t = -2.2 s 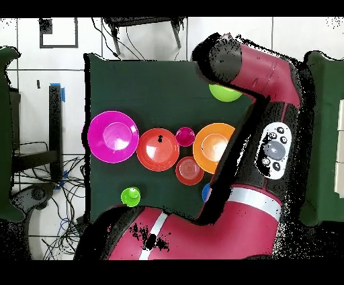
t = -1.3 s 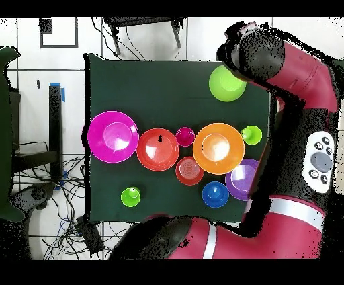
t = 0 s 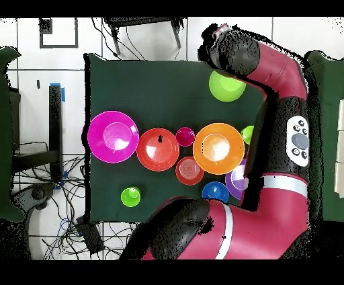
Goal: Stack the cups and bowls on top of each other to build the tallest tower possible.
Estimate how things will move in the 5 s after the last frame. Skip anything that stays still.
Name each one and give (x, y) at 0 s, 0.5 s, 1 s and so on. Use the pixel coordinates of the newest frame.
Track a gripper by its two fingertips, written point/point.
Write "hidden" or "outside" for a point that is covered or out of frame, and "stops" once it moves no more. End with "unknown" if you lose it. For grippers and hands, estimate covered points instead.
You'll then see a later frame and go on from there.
gripper: (225, 36)/(225, 36) (225, 43)/(227, 46) (222, 42)/(229, 51) (220, 44)/(227, 53) (216, 51)/(223, 59) (216, 53)/(222, 61) (218, 49)/(225, 58) (219, 48)/(226, 57) (218, 52)/(225, 61) (219, 59)/(226, 67) (222, 71)/(229, 79)

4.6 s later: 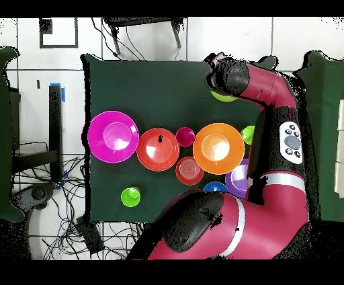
upside-down green bowl: (227, 83) (228, 82) (228, 81) (229, 80) (231, 79) (233, 79) (234, 79) (234, 80) stops
gripper: (220, 60)/(227, 69) (222, 73)/(229, 81) (223, 70)/(231, 77) (225, 69)/(232, 76) (227, 68)/(231, 72) (230, 67)/(230, 67) (231, 66)/(231, 66) (231, 68)/(231, 68) (229, 74)/(229, 74) (229, 77)/(229, 77) (229, 78)/(229, 78)

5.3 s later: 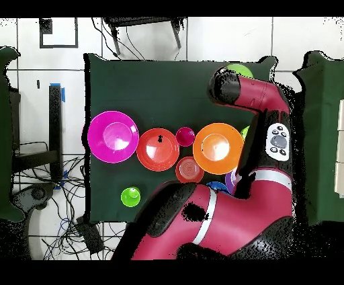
upside-down green bowl: (234, 82) (235, 82) (236, 82) (239, 82) (245, 84) (247, 83) (247, 82) (246, 81) (243, 79) (236, 75) (231, 73)
gripper: (230, 77)/(231, 78) (229, 73)/(236, 81) (235, 77)/(242, 85) (243, 80)/(250, 87) (251, 82)/(258, 90) (252, 81)/(258, 89) (252, 80)/(258, 88) (251, 79)/(257, 87) (246, 75)/(252, 83) (237, 72)/(242, 81) (227, 72)/(231, 81)

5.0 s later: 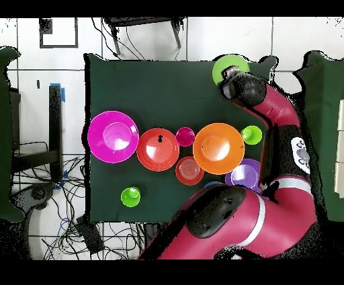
gripper: (229, 71)/(233, 80) (219, 71)/(222, 80) (193, 80)/(197, 89) (192, 96)/(197, 105) (235, 79)/(240, 89) (270, 62)/(275, 72) (274, 67)/(278, 77) (265, 65)/(269, 75) (261, 58)/(264, 67) (257, 52)/(261, 61) (253, 50)/(257, 60)

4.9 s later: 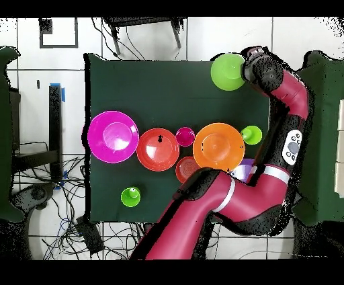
upside-down green bowl: (229, 72) (229, 72) (229, 72) (228, 71) (226, 71) (221, 74) (211, 78) (206, 80) (200, 84) (193, 94) (188, 104)
gripper: (253, 51)/(256, 60) (250, 52)/(252, 61) (247, 51)/(250, 60) (246, 50)/(248, 59) (243, 50)/(246, 59) (234, 54)/(237, 63) (223, 56)/(226, 65) (219, 56)/(221, 65) (211, 58)/(213, 67) (198, 65)/(201, 74) (189, 73)/(192, 82)

